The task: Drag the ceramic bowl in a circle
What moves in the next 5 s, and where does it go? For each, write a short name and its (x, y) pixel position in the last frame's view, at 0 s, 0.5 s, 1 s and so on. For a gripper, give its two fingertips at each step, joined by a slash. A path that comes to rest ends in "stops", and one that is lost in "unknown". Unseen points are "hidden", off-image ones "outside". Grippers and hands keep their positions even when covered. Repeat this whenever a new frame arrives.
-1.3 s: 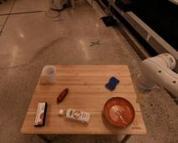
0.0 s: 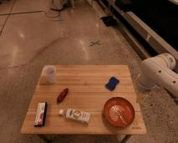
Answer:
red-brown ceramic bowl: (119, 112) (119, 112) (119, 112) (119, 112) (119, 112) (119, 112) (119, 112) (118, 107) (114, 103) (109, 108) (120, 110)
robot's right gripper: (134, 100)/(130, 84) (134, 100)/(130, 84) (135, 102)/(130, 86) (137, 119)/(128, 102) (135, 122)/(126, 106) (133, 126)/(123, 109) (128, 123)/(124, 117) (128, 115)/(127, 114) (119, 111)/(118, 110) (116, 117)/(115, 116) (136, 117)/(135, 116)

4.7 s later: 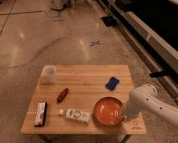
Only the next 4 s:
red-brown ceramic bowl: (109, 111) (128, 109) (118, 105) (109, 103) (112, 111) (126, 111) (125, 104) (117, 102) (116, 105)
robot's right gripper: (124, 118)/(123, 117) (138, 114)/(137, 113) (124, 108)/(123, 107) (117, 110)/(116, 110) (124, 119)/(123, 118) (141, 117)/(140, 116) (132, 110)/(131, 109) (126, 111)/(120, 106) (130, 116)/(118, 107)

